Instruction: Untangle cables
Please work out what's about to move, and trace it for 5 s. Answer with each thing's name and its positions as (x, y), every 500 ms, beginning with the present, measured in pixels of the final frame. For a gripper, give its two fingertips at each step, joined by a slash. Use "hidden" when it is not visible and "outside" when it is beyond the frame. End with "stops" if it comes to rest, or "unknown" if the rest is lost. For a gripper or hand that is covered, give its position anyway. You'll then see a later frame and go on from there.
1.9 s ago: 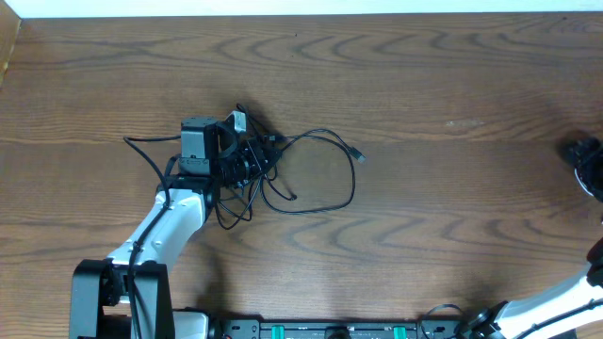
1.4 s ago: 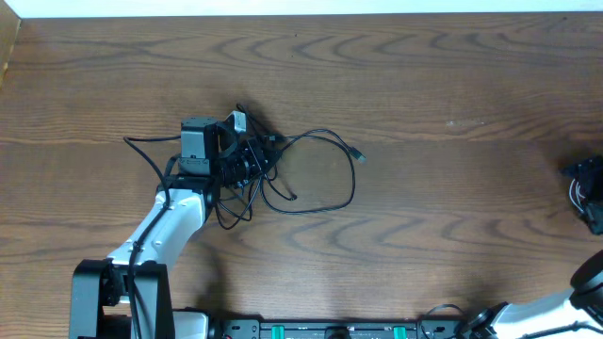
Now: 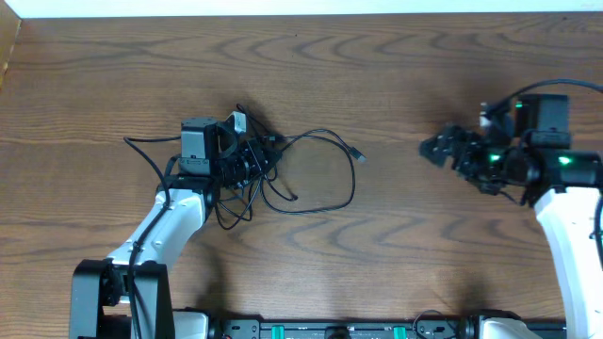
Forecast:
tangled black cables: (275, 171) (284, 171) (316, 168) (346, 161) (349, 153) (343, 151) (346, 169) (348, 172) (346, 171) (341, 175) (334, 164)
robot's left gripper: (279, 154)/(280, 153) (285, 156)/(286, 156) (318, 149)/(319, 149) (352, 133)/(353, 133) (355, 121)/(357, 121) (349, 108)/(350, 108) (356, 160)/(357, 160) (357, 162)/(358, 162) (341, 158)/(351, 159) (324, 173)/(325, 173) (320, 154)/(321, 154)
robot's right gripper: (419, 146)/(454, 167) (398, 157)/(436, 175) (403, 155)/(442, 175) (403, 155)/(443, 175) (403, 155)/(443, 175) (403, 155)/(443, 175) (403, 155)/(443, 175) (406, 145)/(446, 165) (402, 150)/(440, 172) (402, 150)/(440, 172) (380, 145)/(418, 160)

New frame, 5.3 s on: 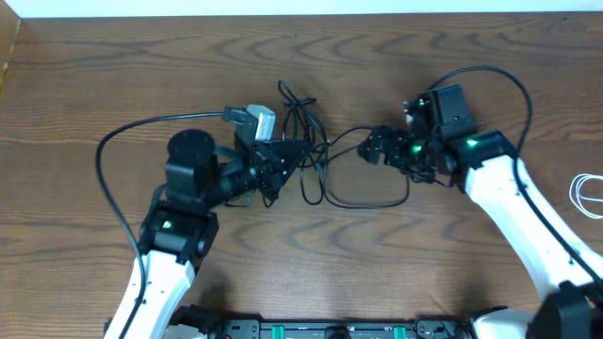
tangled black cables: (328, 153) (324, 151) (324, 151) (328, 164) (352, 182) (355, 183) (349, 186) (351, 184) (351, 183) (353, 168) (355, 149)
robot's left gripper: (308, 145)/(309, 146) (307, 147)/(308, 148) (310, 150)/(311, 151) (301, 154)/(302, 155) (236, 155)/(254, 155) (253, 159)/(291, 165) (269, 166)/(303, 171) (271, 164)/(305, 169) (271, 164)/(305, 169) (271, 164)/(304, 169) (278, 167)/(310, 173)
robot's right gripper: (359, 149)/(396, 164) (341, 142)/(364, 166) (319, 136)/(331, 154) (355, 145)/(355, 145) (457, 120)/(457, 120) (419, 93)/(423, 95) (403, 142)/(432, 159) (341, 165)/(360, 168) (341, 174)/(349, 177) (344, 156)/(344, 156) (346, 130)/(346, 130)

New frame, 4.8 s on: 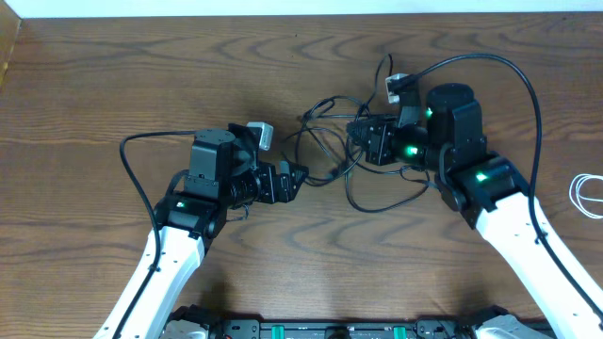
tangled black cables: (356, 146) (354, 153) (354, 161) (352, 165) (349, 167) (345, 167) (339, 169) (333, 171) (332, 155) (332, 139) (334, 155)
robot's left gripper: (275, 166)/(307, 171) (290, 158)/(319, 168) (296, 138)/(325, 156) (294, 129)/(331, 148) (283, 121)/(322, 137) (286, 107)/(326, 124) (304, 123)/(322, 132) (310, 107)/(312, 108) (262, 80)/(264, 80) (309, 98)/(310, 99) (312, 104)/(313, 105)
robot's right gripper: (348, 128)/(348, 128) (349, 133)/(349, 133) (349, 144)/(349, 144) (345, 150)/(345, 150) (346, 154)/(346, 154) (346, 157)/(346, 157) (347, 167)/(347, 167) (351, 182)/(352, 182) (369, 185)/(388, 185) (355, 157)/(384, 160) (367, 174)/(367, 174)

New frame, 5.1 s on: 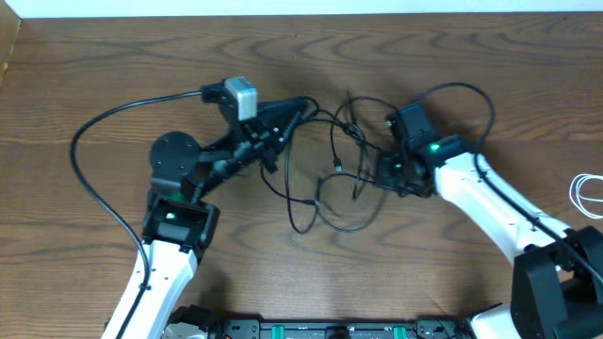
tangled black cables: (334, 158) (349, 147) (403, 137) (382, 145) (361, 153) (349, 158) stops
robot's left gripper: (300, 100)/(301, 101) (246, 101)/(247, 102) (192, 109)/(196, 109) (215, 121)/(227, 125) (241, 125)/(259, 139) (281, 128)/(309, 145) (315, 142)/(337, 174) (323, 141)/(346, 167) (336, 150)/(351, 166) (339, 153)/(348, 162) (343, 157)/(345, 158)
robot's right gripper: (389, 179)/(389, 179) (470, 169)/(470, 169) (456, 149)/(456, 149) (364, 120)/(364, 120) (345, 117)/(345, 117) (345, 118)/(345, 118) (352, 104)/(352, 104) (348, 110)/(348, 110) stops

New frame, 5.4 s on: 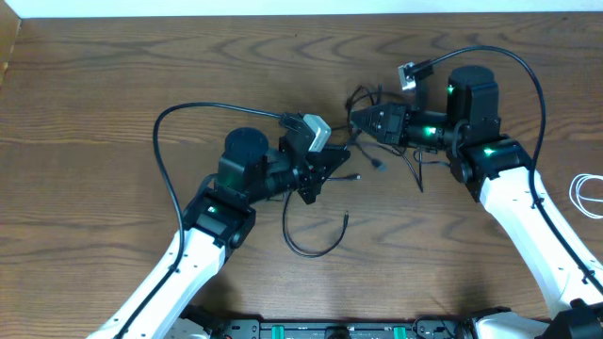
tangled black cables: (352, 160) (340, 169) (332, 172) (327, 171) (324, 166) (321, 160) (317, 155) (317, 149) (318, 144) (315, 149) (311, 154)
robot's left gripper: (348, 152)/(349, 153) (319, 132)/(320, 133) (291, 116)/(292, 116) (299, 118)/(300, 119) (289, 107)/(290, 109) (212, 97)/(213, 97) (186, 111)/(187, 111) (235, 126)/(236, 126) (238, 122)/(239, 122) (237, 111)/(238, 112) (236, 115)/(237, 116)
robot's right gripper: (354, 117)/(361, 119) (365, 120)/(399, 130) (379, 142)/(418, 156) (347, 138)/(384, 147) (365, 160)/(391, 167) (437, 147)/(462, 162) (435, 145)/(465, 160) (368, 171)/(386, 169) (356, 167)/(383, 165) (356, 130)/(388, 135) (321, 135)/(354, 142)

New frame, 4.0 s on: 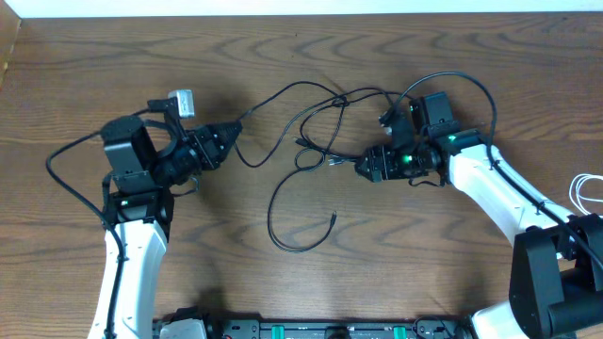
tangled black cables: (318, 144) (315, 149) (311, 154) (309, 156) (309, 157) (309, 158) (309, 161) (312, 165) (315, 166) (330, 160) (345, 167)
robot's left gripper: (238, 122)/(239, 122) (237, 111)/(238, 112) (236, 115)/(237, 116) (236, 115)/(237, 116) (240, 119)/(241, 120) (251, 132)/(252, 134) (253, 136)/(254, 138) (253, 135)/(254, 136) (259, 118)/(271, 136) (276, 126)/(286, 135) (235, 149)/(262, 135)
robot's right gripper: (356, 167)/(383, 165) (356, 130)/(388, 135) (321, 135)/(354, 142) (308, 121)/(336, 118) (296, 127)/(323, 116) (301, 120)/(325, 109) (301, 125)/(313, 118) (309, 136)/(309, 136) (328, 120)/(328, 120) (349, 119)/(349, 119) (372, 143)/(372, 143)

